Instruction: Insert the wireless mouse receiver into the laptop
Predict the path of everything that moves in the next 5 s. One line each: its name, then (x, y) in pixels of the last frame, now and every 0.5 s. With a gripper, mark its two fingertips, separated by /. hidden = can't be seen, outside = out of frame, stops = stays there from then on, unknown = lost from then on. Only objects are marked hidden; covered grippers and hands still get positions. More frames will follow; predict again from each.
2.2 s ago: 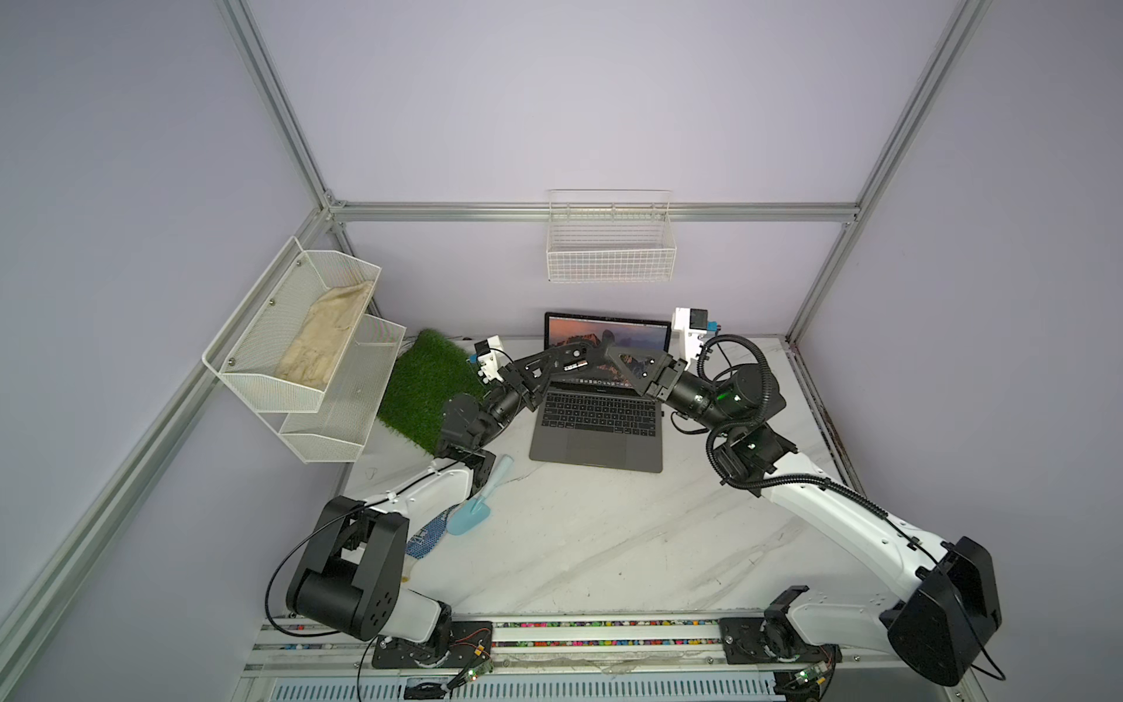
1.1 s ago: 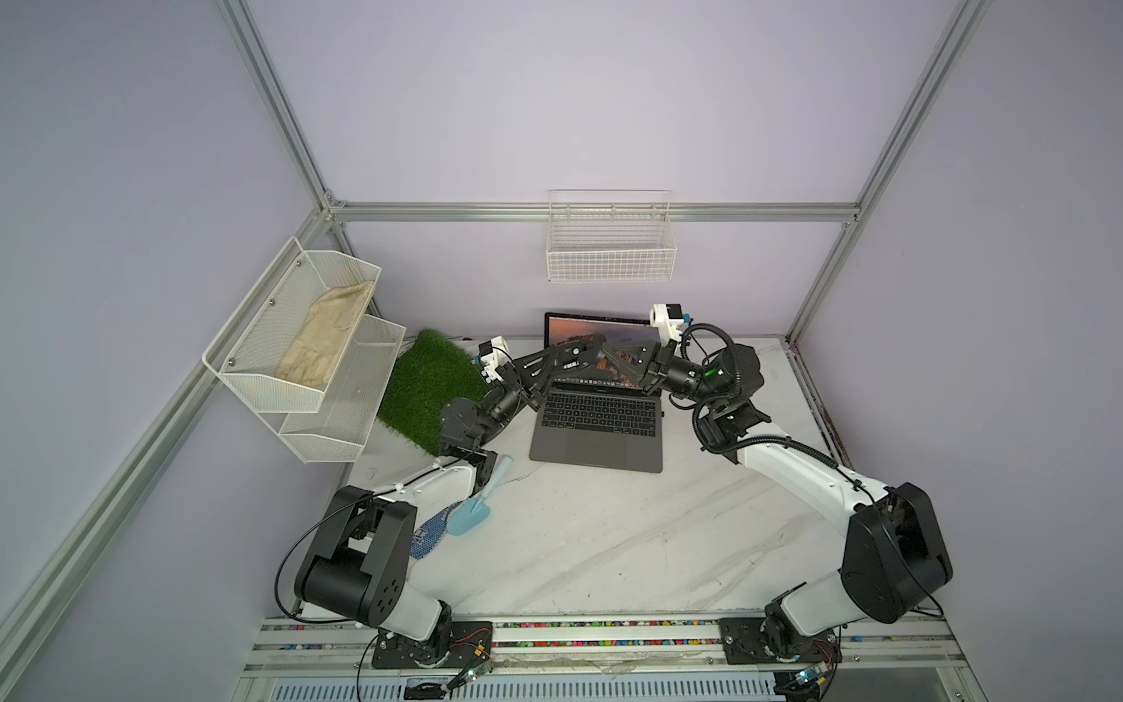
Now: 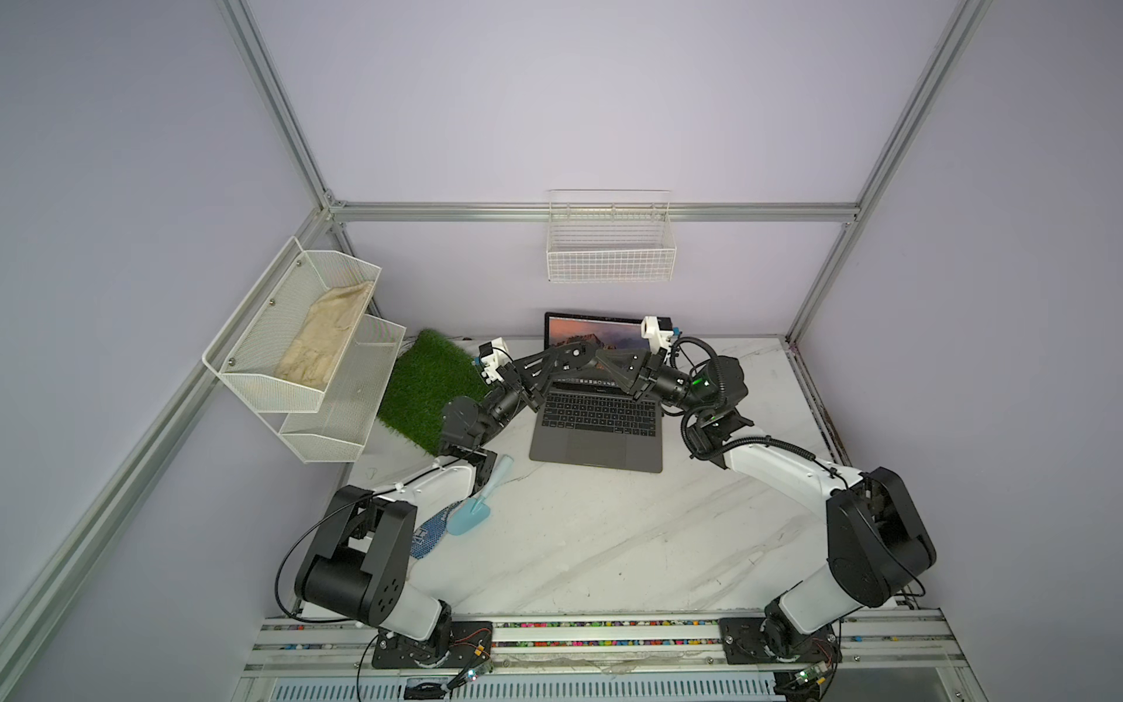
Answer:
robot's right gripper: (598, 354)/(598, 355) (597, 356)/(597, 357) (597, 357)/(597, 357) (597, 354)/(597, 357) (596, 351)/(596, 354) (595, 350)/(596, 354) (592, 349)/(595, 354) (588, 349)/(596, 356) (583, 350)/(598, 360) (583, 359)/(610, 365) (581, 371)/(607, 376)

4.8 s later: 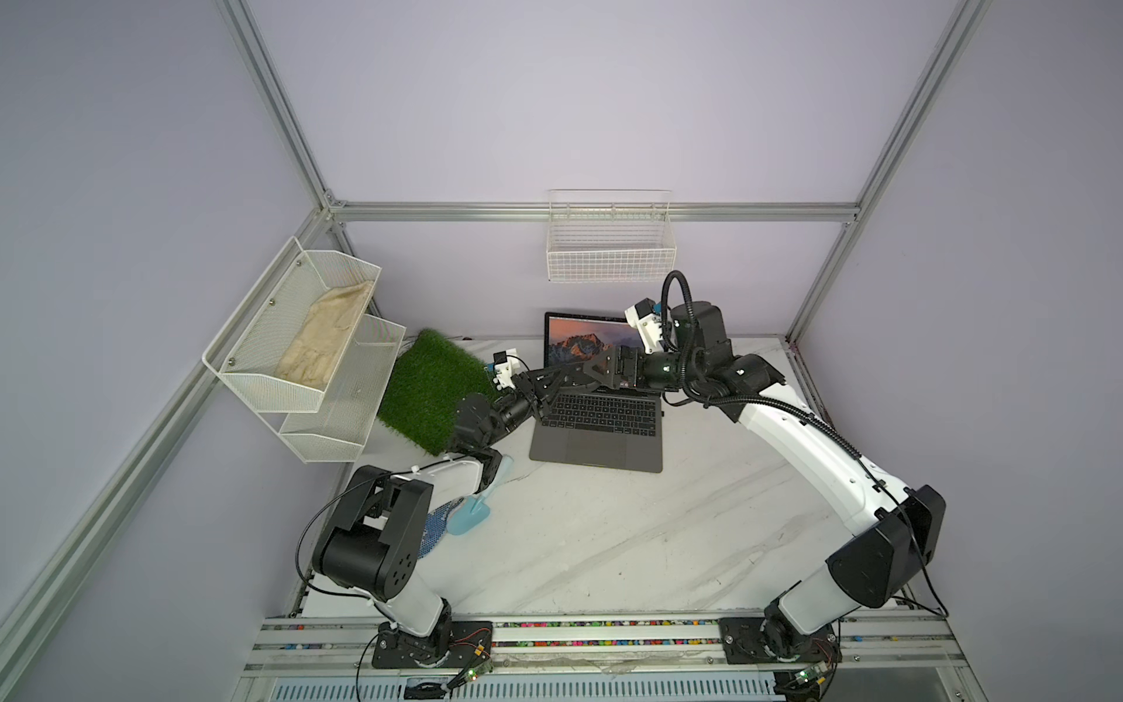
black mouse battery cover: hidden hidden hidden hidden hidden hidden hidden hidden (600, 377) (585, 351) (586, 348)
robot's left gripper: (569, 373)/(568, 368) (569, 373)/(569, 368) (570, 373)/(569, 368) (570, 374)/(569, 369) (573, 377)/(572, 373) (577, 380)/(576, 375) (577, 380)/(576, 375) (577, 380)/(576, 375) (576, 379)/(575, 375) (557, 359)/(556, 355) (547, 354)/(546, 350)
robot's right gripper: (584, 368)/(613, 373) (577, 377)/(600, 382) (580, 380)/(602, 383) (581, 378)/(601, 381) (576, 382)/(594, 383) (572, 386)/(592, 386) (570, 384)/(590, 385) (569, 378)/(596, 379) (597, 349)/(628, 358) (643, 365)/(647, 395) (603, 354)/(602, 382)

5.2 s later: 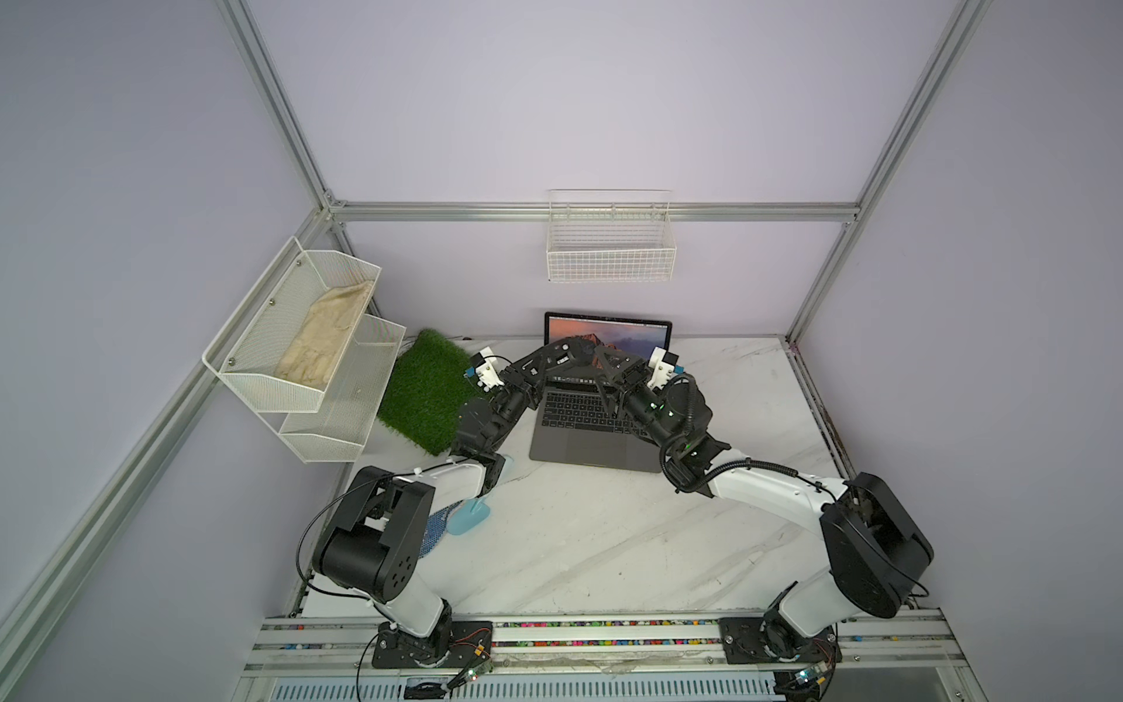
black wireless mouse: (567, 353) (565, 353) (564, 353) (564, 359) (564, 373) (572, 379) stops
black mouse battery cover: (586, 347) (584, 347) (583, 347) (583, 353) (584, 368) (593, 377) stops
robot's left gripper: (548, 355)/(547, 350) (548, 355)/(547, 350) (548, 355)/(547, 350) (550, 358)/(549, 353) (561, 377)/(561, 372) stops
robot's right gripper: (597, 349)/(595, 374) (587, 351)/(584, 368) (585, 353)/(583, 362) (590, 350)/(589, 351) (633, 332)/(633, 333) (603, 370)/(602, 371) stops

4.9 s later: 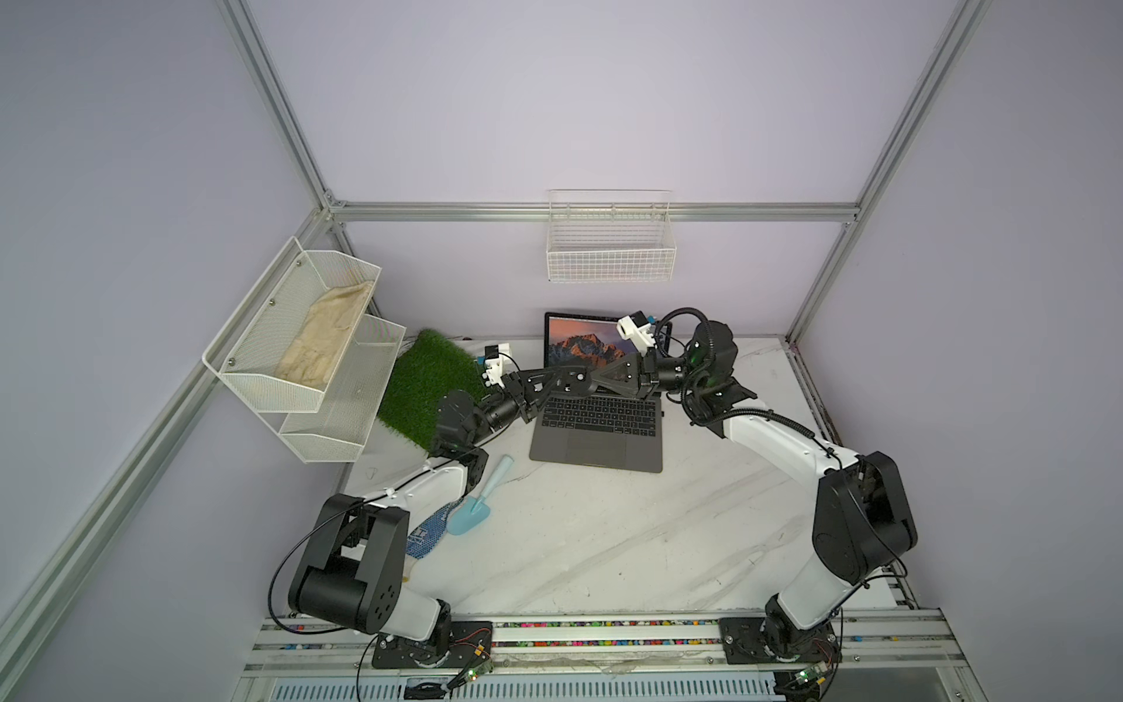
black mouse battery cover: (590, 377) (593, 379) (593, 380) (593, 381) (591, 380) (592, 377) (593, 375) (597, 390) (607, 459) (626, 490) (626, 490)

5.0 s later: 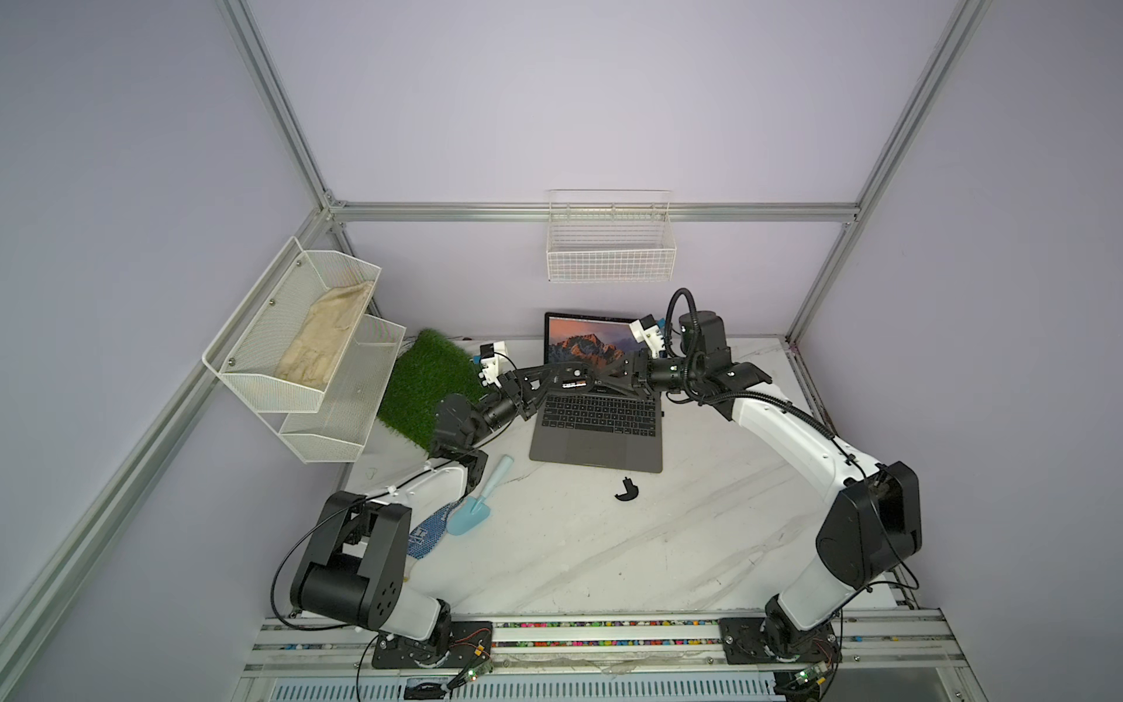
black wireless mouse: (568, 376) (518, 395) (499, 406) (493, 411) (493, 412) (505, 412) (559, 385) (567, 376) stops
black mouse battery cover: (626, 490) (626, 490) hidden hidden hidden hidden (642, 365) (624, 364) (604, 364) (595, 363) (595, 365)
robot's left gripper: (557, 371)/(557, 367) (505, 391)/(507, 386) (485, 404)/(487, 399) (481, 406)/(483, 400) (481, 408)/(483, 403) (492, 408)/(495, 403) (551, 379)/(553, 375) (561, 366)/(559, 362) stops
robot's right gripper: (597, 375)/(603, 382) (625, 493)/(630, 472) (638, 510)/(635, 491) (633, 504)/(631, 489) (626, 492)/(626, 491) (614, 441)/(614, 440) (639, 363)/(640, 363) (610, 361)/(610, 362) (602, 363)/(602, 364) stops

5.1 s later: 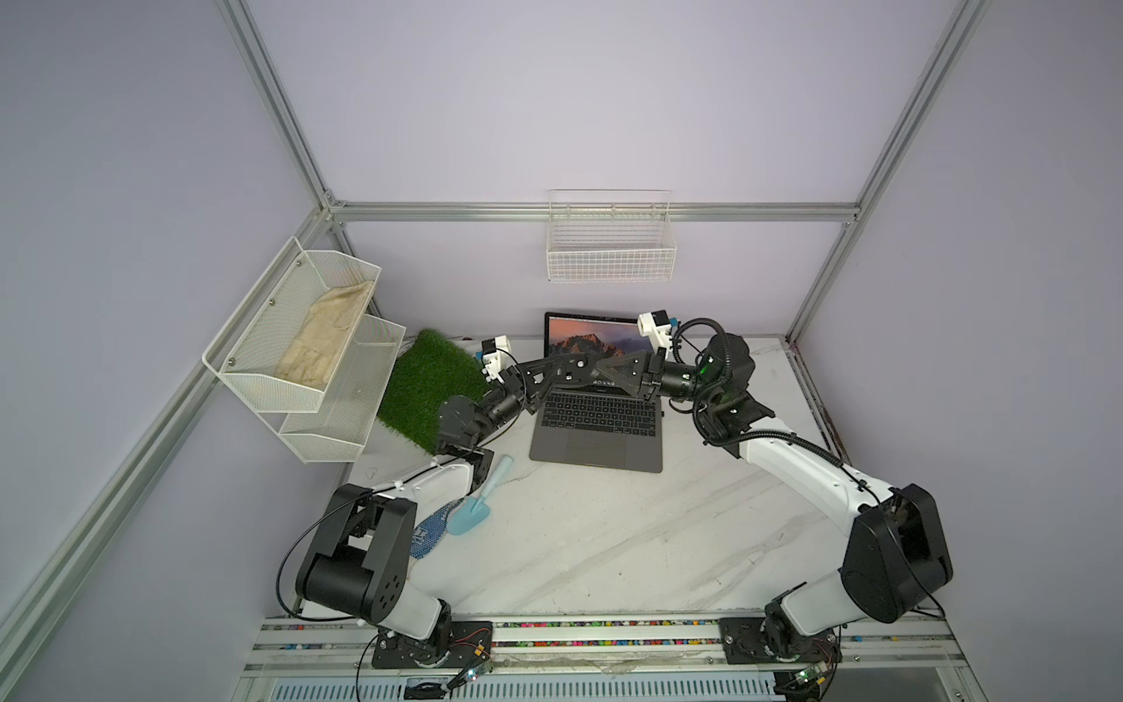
black mouse battery cover: (595, 365) (593, 365) (593, 364) (593, 363) (593, 362) (596, 384) (597, 483) (532, 497) hidden hidden hidden
robot's left gripper: (563, 363)/(561, 359) (562, 363)/(561, 359) (562, 363)/(561, 359) (563, 364)/(561, 360) (563, 364)/(561, 360) (563, 364)/(562, 360) (563, 364)/(562, 360) (561, 386)/(564, 384) (571, 466)/(578, 473) (518, 476)/(524, 482) (508, 475)/(540, 499)
robot's right gripper: (599, 365)/(599, 366) (597, 365)/(597, 365) (597, 364)/(598, 367) (596, 361)/(598, 366) (594, 359)/(599, 366) (596, 356)/(602, 364) (595, 359)/(602, 367) (611, 369)/(638, 384) (664, 408)/(699, 426) (680, 386)/(716, 404) (698, 382)/(738, 398)

